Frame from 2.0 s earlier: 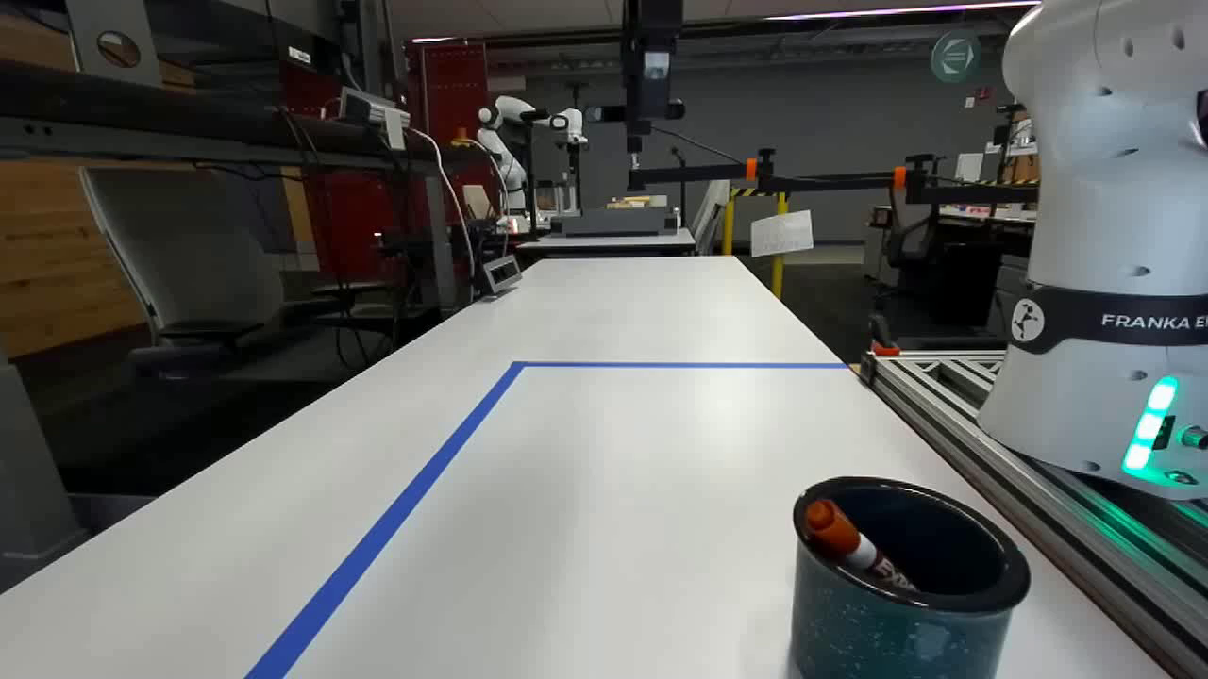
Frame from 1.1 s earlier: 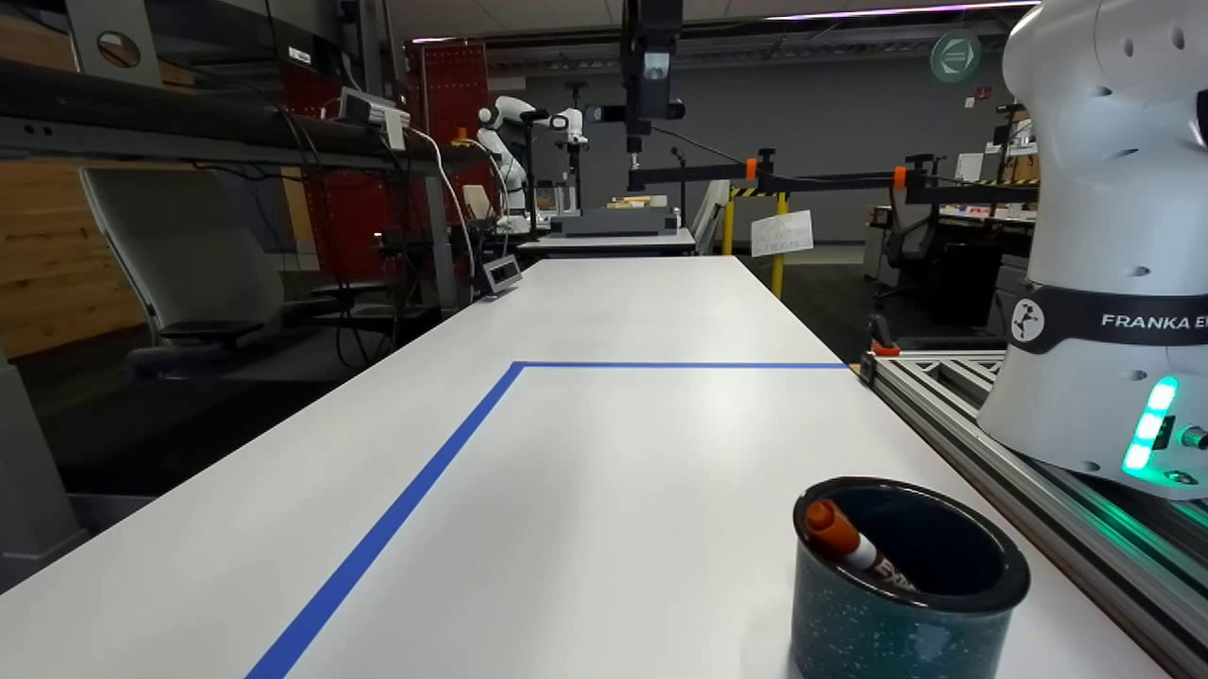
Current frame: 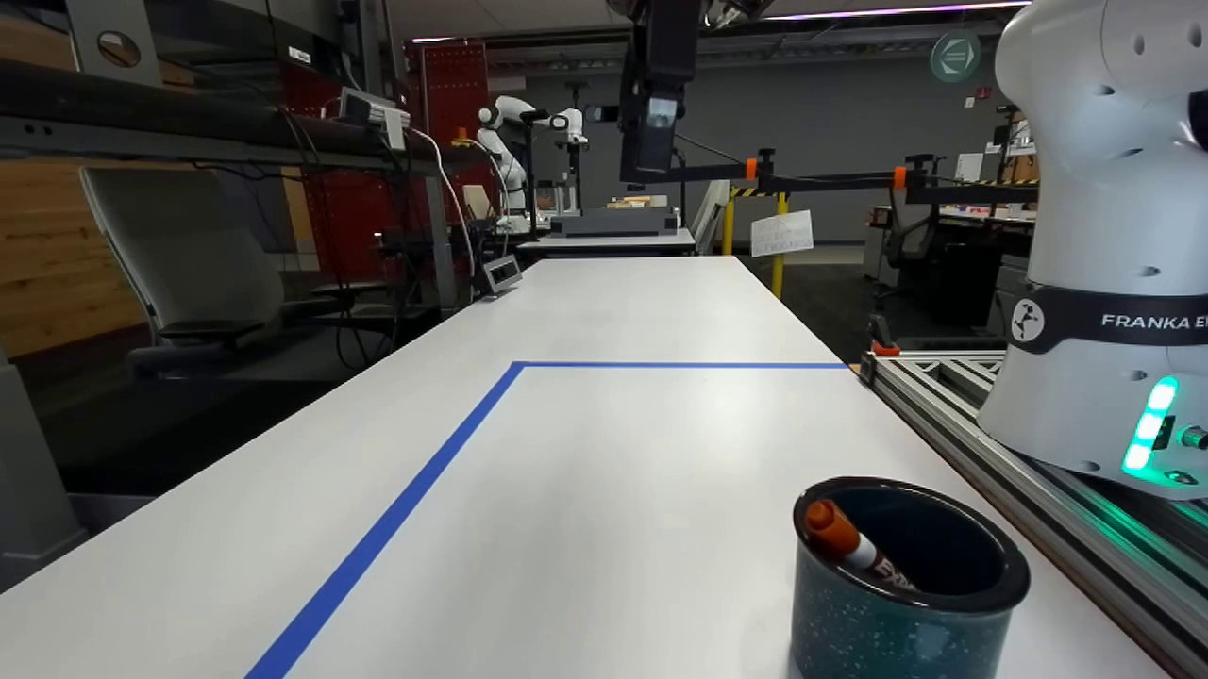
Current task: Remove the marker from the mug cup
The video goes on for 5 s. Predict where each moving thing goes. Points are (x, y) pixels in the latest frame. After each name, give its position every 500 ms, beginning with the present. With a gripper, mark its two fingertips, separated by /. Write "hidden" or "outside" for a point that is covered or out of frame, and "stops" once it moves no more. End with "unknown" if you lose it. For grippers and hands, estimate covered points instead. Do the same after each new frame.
gripper: (631, 184)/(652, 172) (648, 198)/(680, 183) (709, 228)/(755, 211) (737, 258)/(809, 258) (798, 310)/(920, 345) (816, 351)/(934, 417) (817, 394)/(927, 483) (785, 413)/(884, 508) (763, 442)/(856, 545) (760, 482)/(816, 554) (781, 482)/(837, 551)

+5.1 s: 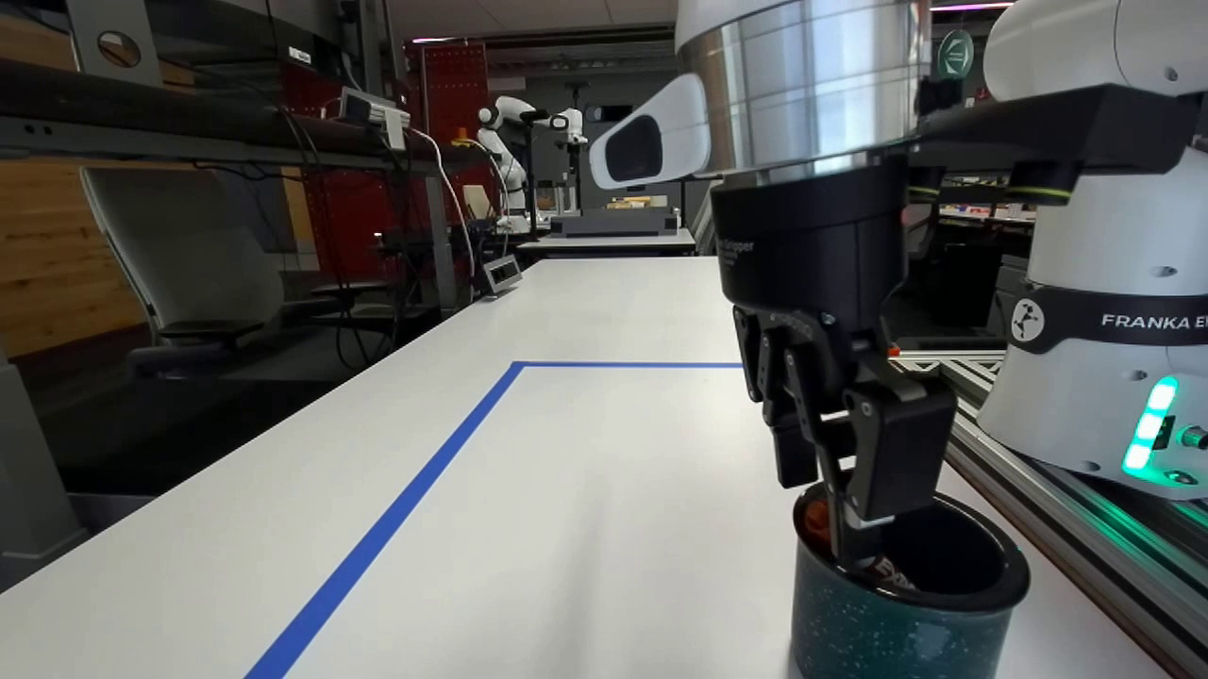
brown-capped marker: (874, 564) (874, 564) (874, 564) (874, 564) (873, 564) (871, 564) (869, 564) (868, 564) (867, 564) (876, 560) (896, 523)
gripper: (794, 480)/(850, 546) (808, 466)/(877, 542) (825, 482)/(883, 545) (822, 481)/(883, 547) (825, 494)/(877, 550) (819, 494)/(876, 555) (824, 507)/(867, 552) (836, 539)/(865, 570) (839, 551)/(867, 581) (845, 558)/(868, 581) (866, 513)/(891, 534)

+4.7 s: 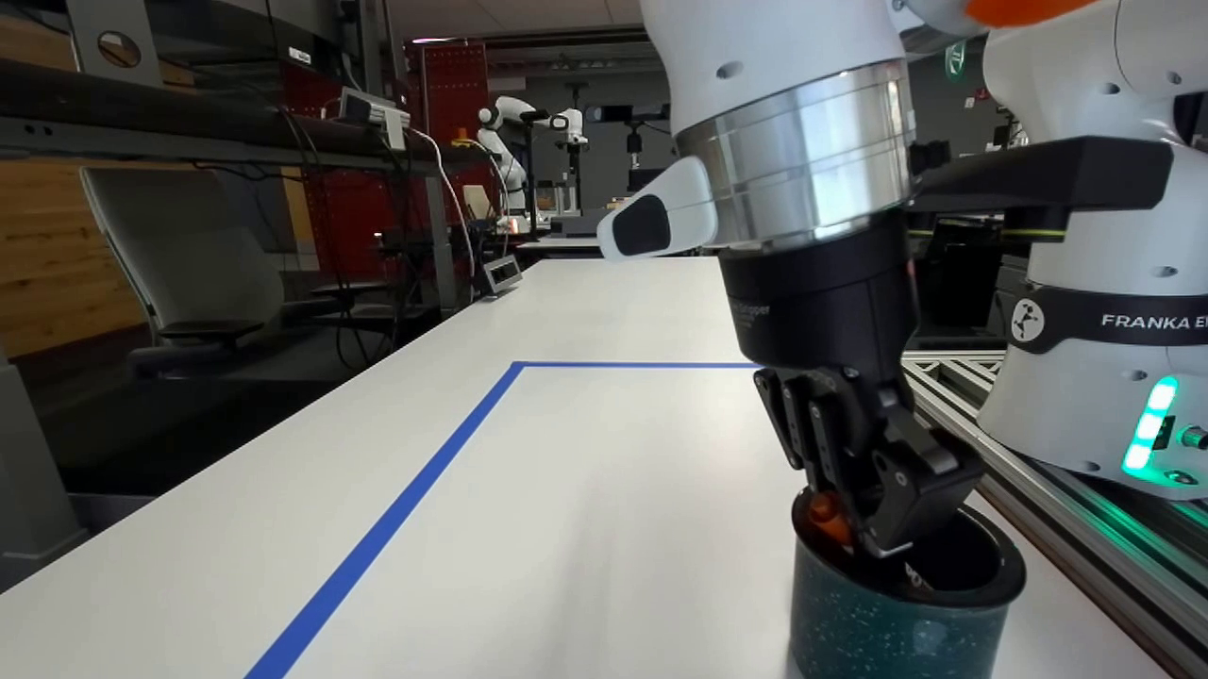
brown-capped marker: (881, 558) (903, 505) (851, 411) (793, 330) (746, 329) (714, 345) (713, 375) (699, 415) (696, 450) (696, 477) (700, 496)
gripper: (852, 551)/(875, 573) (869, 489)/(894, 508) (843, 401)/(865, 414) (765, 315)/(780, 324) (718, 324)/(729, 331) (693, 342)/(707, 345) (693, 374)/(707, 376) (681, 413)/(695, 417) (678, 452)/(694, 458) (676, 474)/(693, 481) (679, 500)/(698, 508)

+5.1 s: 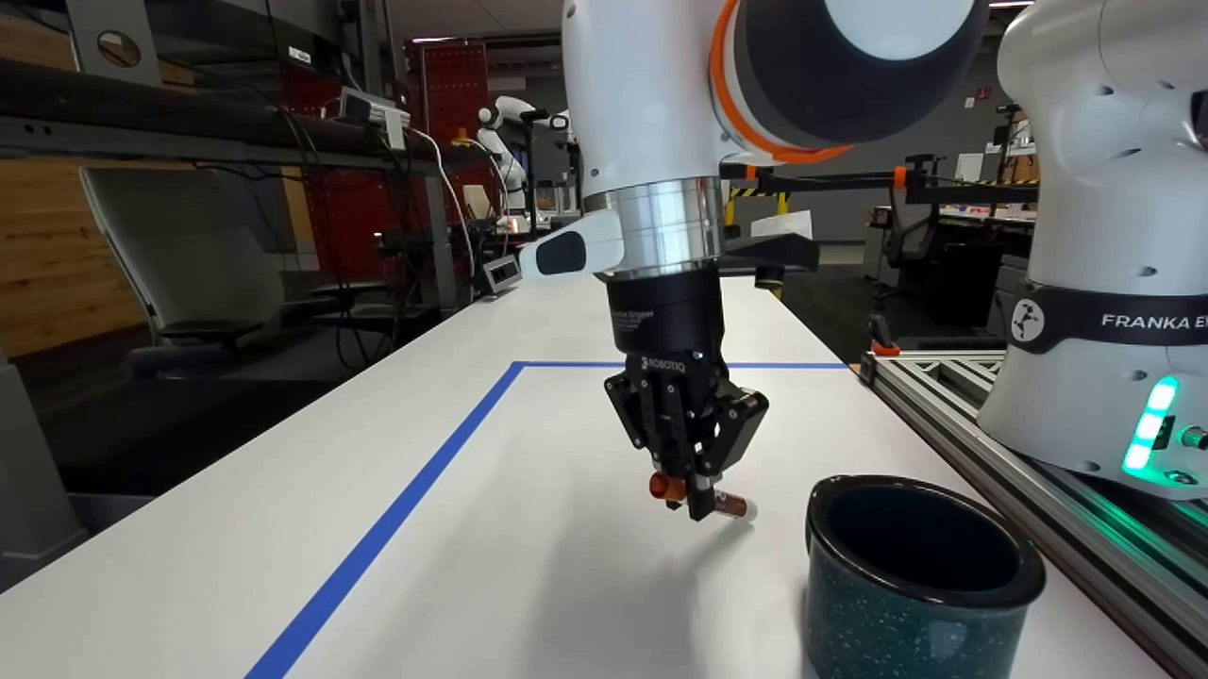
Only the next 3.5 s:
brown-capped marker: (702, 498) (704, 510) (707, 518) (699, 529) (675, 517) (646, 501) (616, 484) (600, 473)
gripper: (680, 503)/(699, 511) (681, 521)/(700, 529) (685, 531)/(704, 539) (662, 518)/(729, 546) (640, 478)/(733, 515) (636, 430)/(714, 470) (638, 406)/(684, 452) (647, 403)/(669, 450)

